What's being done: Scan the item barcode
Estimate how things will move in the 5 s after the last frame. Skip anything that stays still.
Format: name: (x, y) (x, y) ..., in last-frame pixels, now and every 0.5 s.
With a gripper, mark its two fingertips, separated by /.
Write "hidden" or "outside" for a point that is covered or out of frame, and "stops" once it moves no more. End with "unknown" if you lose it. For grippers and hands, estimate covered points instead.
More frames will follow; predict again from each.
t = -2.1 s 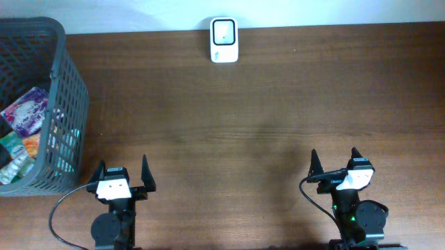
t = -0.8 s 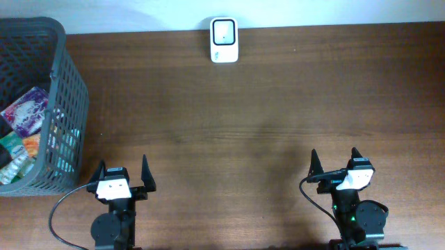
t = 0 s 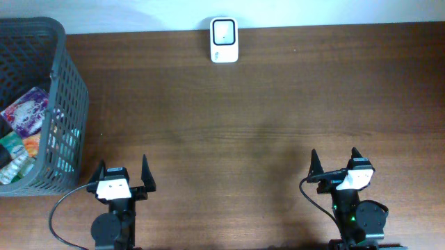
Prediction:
small orange tissue pack: (33, 145) (33, 145) (33, 145) hidden (33, 145) (33, 145) (33, 145) (33, 137) (19, 88) (80, 39) (197, 57)
left gripper: (102, 160)/(145, 155) (82, 163)/(139, 163) (47, 123)/(108, 125) (3, 16)/(36, 14) (13, 54)/(30, 63) (16, 106)/(34, 96) (22, 130)/(38, 124) (25, 137)/(40, 132) (13, 92)/(22, 83) (77, 48)/(76, 28) (193, 65)/(196, 49)

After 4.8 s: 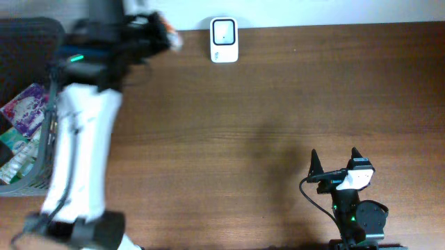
small orange tissue pack: (169, 33) (229, 84) (238, 97) (238, 97) (238, 97) (252, 97) stops
left gripper: (165, 46)/(161, 19) (224, 86)/(236, 82) (231, 98)/(250, 98) (225, 78)/(244, 78) (229, 97)/(241, 97) (236, 99)/(251, 97) (189, 39)/(200, 31) (107, 36)/(119, 25) (23, 72)/(40, 62) (28, 104)/(45, 97) (26, 106)/(43, 99)

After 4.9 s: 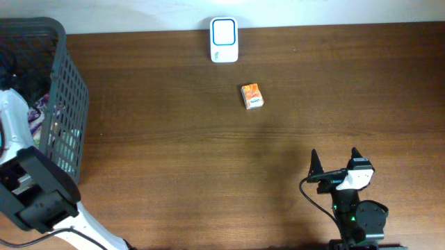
purple packet: (29, 111) hidden hidden (1, 60) (75, 41) (148, 46) (189, 73) (210, 92) (227, 107) stops
left gripper: (26, 106)/(43, 99) (26, 108)/(44, 103) (28, 107)/(43, 103) outside (97, 38)/(104, 28) (132, 50)/(140, 41) (189, 69)/(200, 64) (178, 54)/(184, 38) (127, 45)/(134, 23) (7, 70)/(25, 59) (16, 107)/(39, 102)

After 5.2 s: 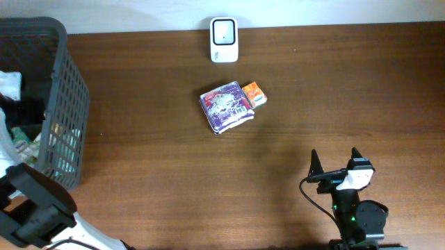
white tube with gold cap: (26, 155) (26, 155) (26, 155) (30, 144) (19, 100) (37, 49) (116, 31) (175, 80) (196, 108) (193, 106) (193, 106)
left gripper: (17, 124)/(42, 119) (18, 144)/(39, 147) (18, 153)/(35, 157) (22, 144)/(37, 147) (11, 108)/(20, 106) outside (100, 27)/(110, 17) (164, 78)/(175, 71) (191, 102)/(205, 100) (170, 99)/(187, 98) (86, 86)/(103, 84)

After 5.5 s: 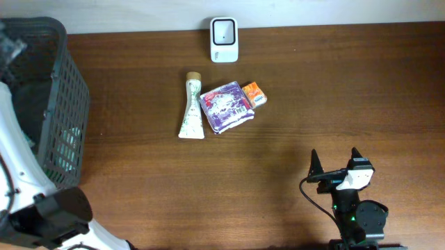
small teal tissue pack: (18, 140) hidden (18, 140) hidden hidden hidden (47, 40) (111, 54) (157, 73) (165, 88) (172, 104)
left gripper: (3, 73)/(19, 69) (21, 101)/(42, 90) (21, 118)/(42, 104) (16, 132)/(37, 124) (13, 139)/(32, 133) (17, 136)/(33, 129) (32, 85)/(45, 75) (110, 68)/(117, 53) (137, 74)/(145, 59) (107, 69)/(119, 54) (76, 63)/(93, 50)

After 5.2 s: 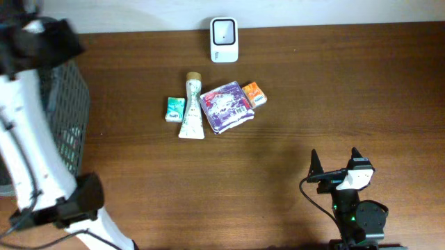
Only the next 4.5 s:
mint green soft packet: (64, 150) (64, 150) (64, 150) (64, 150) (64, 150) (64, 150) (61, 149) (41, 114) (1, 29) (63, 19)
left gripper: (64, 61)/(82, 49) (26, 93)/(44, 81) (16, 130)/(36, 122) (26, 145)/(46, 138) (31, 153)/(50, 146) (43, 154)/(56, 147) (45, 151)/(54, 147) (43, 149)/(51, 146) outside (49, 29)/(54, 19)

